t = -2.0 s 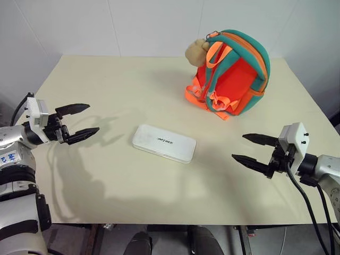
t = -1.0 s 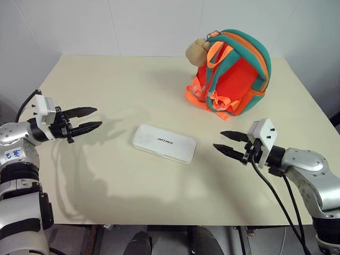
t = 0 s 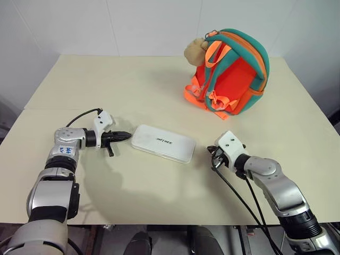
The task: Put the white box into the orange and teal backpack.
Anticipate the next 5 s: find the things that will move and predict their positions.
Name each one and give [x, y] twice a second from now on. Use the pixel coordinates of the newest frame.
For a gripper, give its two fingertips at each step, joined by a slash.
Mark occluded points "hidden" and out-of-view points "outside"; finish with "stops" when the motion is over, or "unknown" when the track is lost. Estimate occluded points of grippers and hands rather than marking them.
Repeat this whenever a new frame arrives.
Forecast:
white box: [164, 143] [164, 143] [165, 144] [167, 151] [168, 158] [170, 164] stops
left gripper: [131, 135]/[131, 136] [133, 135]/[133, 136] [135, 135]/[135, 136] [135, 148]/[135, 149] [135, 157]/[135, 158] [135, 165]/[135, 166] [135, 165]/[135, 166] [135, 156]/[136, 160] [123, 143]/[130, 152] [116, 139]/[126, 148] [119, 148]/[128, 152]
right gripper: [207, 147]/[207, 148] [196, 150]/[196, 151] [196, 150]/[196, 151] [199, 152]/[199, 154] [201, 157]/[201, 158] [203, 159]/[203, 160] [203, 163]/[203, 164] [209, 159]/[209, 160] [217, 149]/[210, 162] [220, 144]/[211, 162] [219, 141]/[210, 159]

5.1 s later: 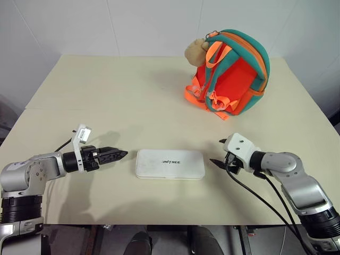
white box: [170, 164] [170, 164] [170, 163] [169, 161] [169, 159] [169, 154] [164, 138] [160, 122] [166, 129] [164, 129] [160, 129]
left gripper: [119, 150]/[128, 152] [132, 160]/[140, 161] [140, 161]/[147, 160] [146, 159]/[152, 157] [149, 157]/[153, 154] [148, 149]/[152, 146] [143, 137]/[146, 133] [137, 129]/[139, 123] [142, 135]/[144, 130] [140, 135]/[142, 130] [137, 136]/[140, 130]
right gripper: [219, 141]/[209, 159] [211, 145]/[204, 163] [209, 146]/[202, 164] [208, 145]/[202, 164] [208, 145]/[202, 163] [211, 142]/[203, 161] [220, 129]/[209, 146] [264, 97]/[243, 105] [271, 86]/[249, 90] [265, 85]/[246, 89] [259, 85]/[244, 89]

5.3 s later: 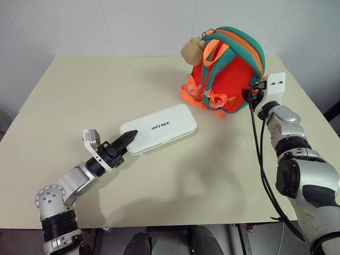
white box: [158, 129] [149, 128] [139, 126] [128, 124] [126, 124] [128, 124] [129, 124] [129, 124] [129, 124] [128, 125] [124, 126]
orange and teal backpack: [228, 71] [225, 75] [222, 80] [219, 84] [227, 101] [232, 116] [236, 125] [237, 129] stops
tan plush keychain: [193, 52] [188, 57] [182, 64] [175, 72] [178, 85] [181, 95] [183, 104] [183, 110] [184, 110] [184, 109] [186, 107]
left gripper: [136, 136]/[138, 131] [128, 135]/[129, 129] [118, 132]/[119, 127] [108, 130]/[109, 125] [107, 129]/[108, 123] [109, 127]/[110, 122] [109, 127]/[110, 122] [110, 127]/[111, 122] [110, 127]/[111, 122] [109, 128]/[110, 123] [105, 130]/[106, 124]
right gripper: [256, 84]/[242, 89] [251, 90]/[243, 93] [249, 95]/[242, 98] [246, 100]/[241, 103] [255, 119]/[249, 122] [259, 138]/[253, 141] [268, 143]/[253, 148] [277, 143]/[253, 153] [283, 159]/[262, 170] [254, 153]/[237, 170] [232, 136]/[216, 152]

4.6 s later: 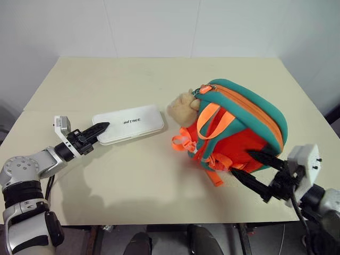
white box: [128, 125] [123, 126] [123, 128] [123, 129] [123, 129] [123, 130] [124, 132] [126, 134] [123, 133] [120, 129] [117, 125]
orange and teal backpack: [237, 129] [240, 127] [238, 129] [235, 126] [233, 124] [229, 122] [231, 122] [229, 121] [229, 120] [226, 124] [222, 128]
tan plush keychain: [184, 109] [186, 107] [184, 108] [184, 103] [183, 99] [182, 95] [184, 94] [183, 92] [184, 91] [177, 105] [171, 119]
left gripper: [109, 128]/[110, 123] [104, 130]/[105, 125] [104, 132]/[104, 126] [104, 132]/[104, 127] [104, 133]/[105, 127] [105, 133]/[105, 128] [106, 135]/[106, 130] [107, 137]/[108, 132] [104, 136]/[105, 131] [101, 132]/[102, 127] [99, 128]/[99, 123]
right gripper: [246, 151]/[230, 169] [228, 132]/[212, 148] [225, 148]/[210, 163] [219, 141]/[202, 153] [214, 133]/[193, 143] [207, 125]/[184, 133] [210, 131]/[189, 140] [212, 123]/[188, 130] [206, 117]/[182, 124] [198, 134]/[181, 140] [190, 150]/[180, 157]

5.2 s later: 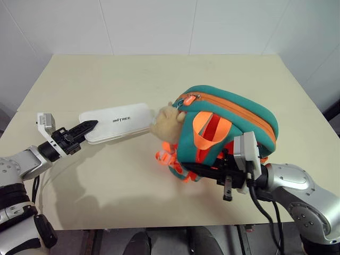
white box: [116, 123] [113, 115] [107, 105] [100, 96] [122, 108] [145, 118] [186, 128] hidden hidden hidden hidden
orange and teal backpack: [221, 130] [217, 133] [215, 133] [212, 133] [214, 132] [213, 132] [212, 133] [211, 134] [209, 135] [207, 135] [206, 135]
tan plush keychain: [168, 124] [168, 134] [172, 138] [175, 142] [175, 142] [174, 146] [171, 147] [169, 147] [168, 150] [166, 150] [165, 148]
left gripper: [98, 126]/[98, 121] [90, 118]/[91, 114] [80, 109]/[81, 107] [70, 99]/[71, 99] [87, 102]/[93, 110] [112, 106]/[118, 120] [158, 114]/[160, 127] [183, 118]/[182, 131] [184, 117]/[178, 137] [165, 112]/[161, 136] [149, 102]/[151, 132]
right gripper: [187, 156]/[180, 164] [194, 163]/[189, 170] [200, 163]/[198, 170] [207, 163]/[206, 169] [205, 160]/[205, 167] [204, 160]/[203, 166] [201, 163]/[200, 169] [199, 165]/[199, 171] [198, 165]/[197, 171] stops

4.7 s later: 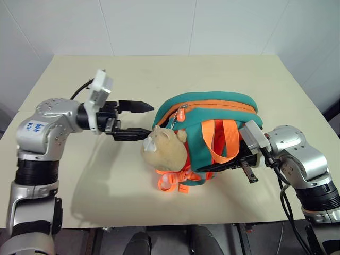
orange and teal backpack: [206, 135] [206, 134] [205, 129] [203, 130] [200, 129] [198, 129] [196, 129] [195, 129] [199, 128] [202, 130] [200, 130]
tan plush keychain: [165, 149] [165, 148] [167, 141] [169, 142] [148, 127] [128, 115] [130, 133] [131, 151] [133, 152] [139, 152] [139, 151]
left gripper: [154, 108]/[153, 133] [145, 97]/[149, 132] [159, 122]/[169, 157] [166, 130]/[173, 148] [142, 117]/[148, 130] [120, 108]/[124, 116] [125, 126]/[127, 134] [130, 143]/[131, 153] [140, 137]/[139, 151] [121, 130]/[122, 148] [102, 116]/[104, 142]
right gripper: [197, 164]/[196, 171] [195, 162]/[195, 168] [192, 152]/[192, 159] [191, 152]/[190, 158] [191, 153]/[190, 159] [191, 154]/[190, 160] [190, 154]/[190, 160] [190, 154]/[190, 160] [196, 147]/[192, 166] [220, 137]/[214, 163] [267, 124]/[259, 148]

